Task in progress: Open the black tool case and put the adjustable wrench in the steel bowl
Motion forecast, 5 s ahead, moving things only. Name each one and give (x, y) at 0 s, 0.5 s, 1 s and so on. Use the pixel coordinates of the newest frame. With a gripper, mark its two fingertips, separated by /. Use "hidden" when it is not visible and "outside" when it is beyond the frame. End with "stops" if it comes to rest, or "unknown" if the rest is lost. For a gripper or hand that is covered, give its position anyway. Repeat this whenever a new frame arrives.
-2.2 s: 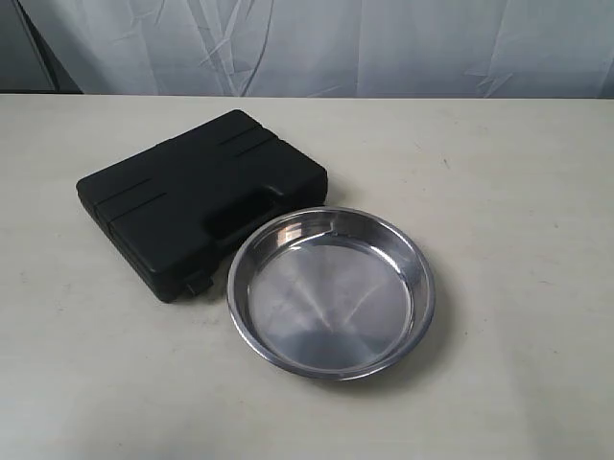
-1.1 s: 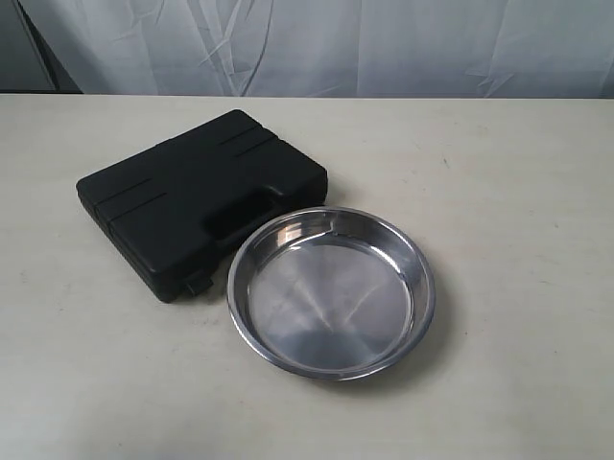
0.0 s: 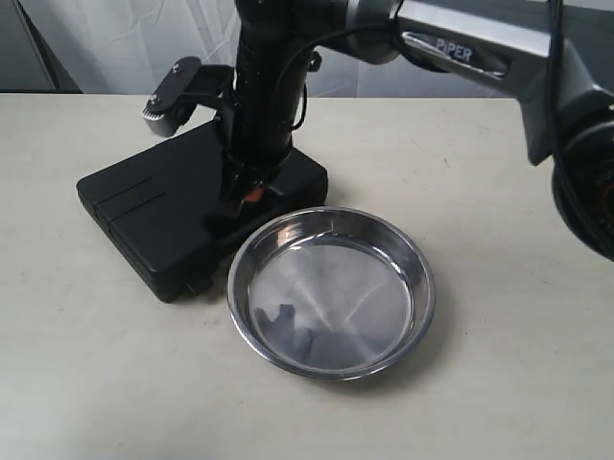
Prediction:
robot's right gripper: (243, 199)/(243, 198) (225, 233)/(234, 204) (231, 241)/(239, 210) (217, 255)/(221, 225) (222, 260)/(224, 230) (222, 248)/(222, 222) (222, 223)/(222, 222) (224, 258)/(225, 227) (227, 253)/(227, 226) (228, 254)/(228, 228) (221, 243)/(222, 218)

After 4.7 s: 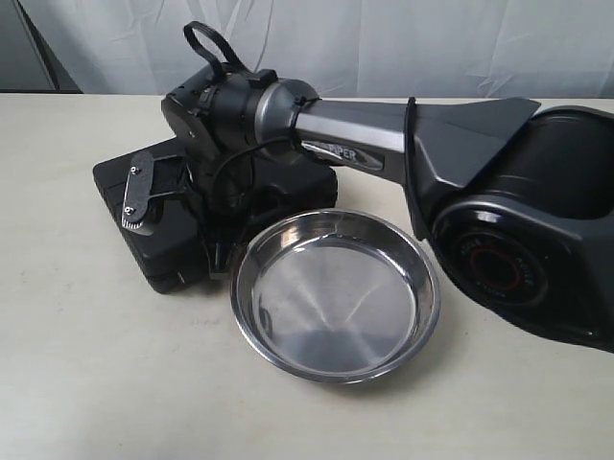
black tool case: (212, 195) (214, 195) (216, 194) (212, 189) (215, 169) (231, 148) (240, 171) (241, 182) stops
round steel bowl: (336, 296) (336, 297) (336, 297) (340, 307) (342, 312) (345, 325) (347, 334) (345, 336) stops
adjustable wrench with black handle: hidden hidden hidden hidden (240, 187) (253, 189) (261, 190) hidden hidden hidden hidden
long yellow and black screwdriver: hidden hidden hidden hidden (303, 105) (320, 102) (331, 123) hidden hidden hidden hidden
robot's right gripper: (225, 250)/(226, 224) (218, 240)/(219, 214) (209, 229)/(211, 204) (181, 172)/(184, 151) (163, 122)/(165, 105) (201, 28)/(204, 18) outside (230, 157)/(230, 157) (214, 242)/(227, 213) (233, 247)/(242, 218) (236, 243)/(239, 231)

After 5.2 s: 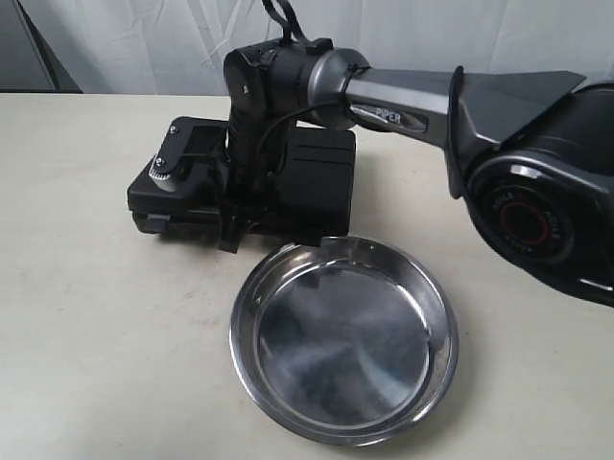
black tool case: (245, 182) (244, 176) (241, 175) (240, 175) (239, 173) (237, 171) (236, 170) (244, 162) (258, 144) (269, 138) (275, 146)
round steel bowl: (343, 340) (342, 334) (337, 330) (334, 331) (332, 328) (330, 328) (330, 328) (330, 329) (330, 329) (332, 339) (337, 364)
adjustable wrench with black handle: hidden hidden hidden hidden hidden hidden hidden hidden (265, 174) (272, 177) (272, 190)
long yellow and black screwdriver: hidden hidden hidden hidden hidden hidden hidden (314, 180) (322, 179) (326, 187) (324, 205)
robot's right gripper: (234, 227)/(237, 215) (228, 212)/(232, 196) (221, 220)/(226, 207) (215, 216)/(220, 203) (210, 210)/(216, 197) (210, 213)/(216, 197) (205, 191)/(210, 178) (208, 125)/(213, 112) (235, 74)/(241, 63) (241, 65)/(248, 55) (249, 56)/(256, 47)

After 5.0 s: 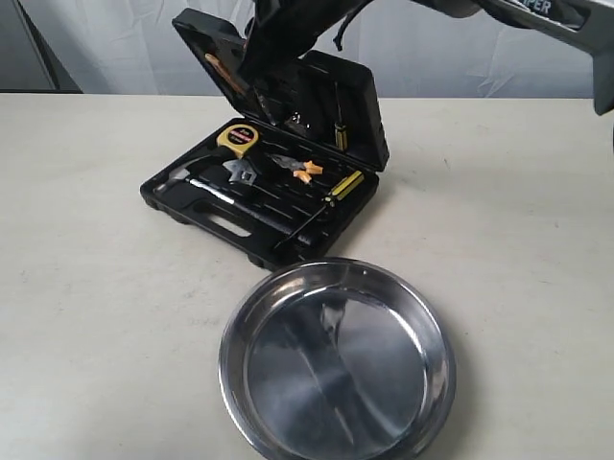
black tool case: (275, 146) (281, 151) (288, 155) (303, 156) (307, 176) (303, 188) stops
round steel bowl: (337, 364) (349, 382) (359, 397) stops
adjustable wrench with black handle: (272, 190) (270, 206) (271, 218) (278, 218) stops
long yellow and black screwdriver: (324, 205) (324, 223) (325, 238) stops
robot's right gripper: (249, 56)/(256, 47) (250, 51)/(256, 43) (298, 30)/(305, 23) (328, 32)/(344, 19) outside (275, 85)/(275, 85) (339, 156)/(339, 156) (293, 179)/(293, 179) (263, 197)/(263, 197) (264, 213)/(276, 195) (265, 226)/(283, 204)

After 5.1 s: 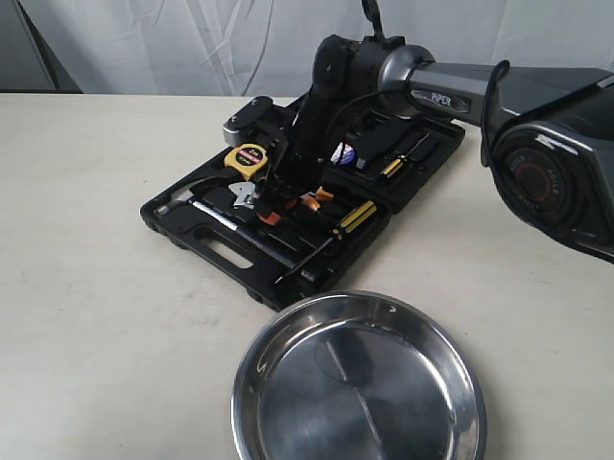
black tool case: (303, 188) (303, 188) (303, 188) (305, 186) (309, 181) (311, 177) (308, 174) (301, 172) stops
adjustable wrench with black handle: (278, 218) (278, 218) (278, 218) (280, 216) (284, 211) (286, 208) (282, 201) (270, 168) (259, 137) (252, 114) (301, 144)
long yellow and black screwdriver: (330, 239) (330, 239) (330, 239) (334, 236) (342, 229) (346, 224) (343, 219) (338, 199) (336, 196) (338, 210) (338, 210)
robot's right gripper: (263, 227)/(281, 204) (262, 231)/(280, 206) (267, 228)/(277, 212) (263, 233)/(280, 211) (274, 224)/(293, 200) (280, 216)/(290, 203) (275, 200)/(285, 186) (262, 174)/(273, 161) (249, 151)/(261, 138) (243, 121)/(257, 109) (276, 144)/(291, 131)

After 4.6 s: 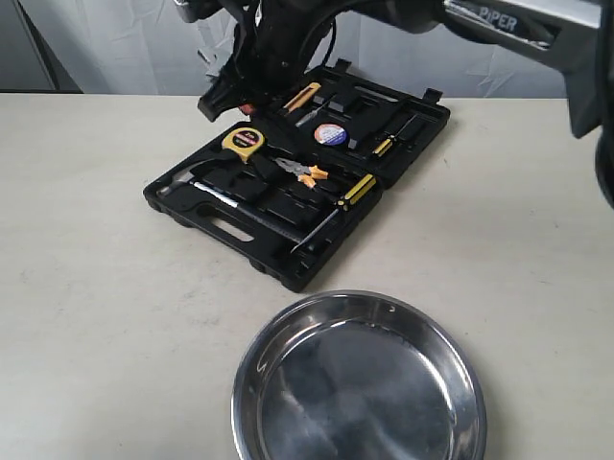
adjustable wrench with black handle: (250, 101) (314, 154) (394, 318) (381, 375) (370, 401) stops
robot's right gripper: (243, 109)/(259, 97) (289, 149)/(305, 135) (358, 325)/(376, 310) (345, 387)/(363, 370) (329, 394)/(363, 367) (328, 331)/(343, 320) (357, 274)/(357, 274) (423, 197)/(423, 197) outside outside outside

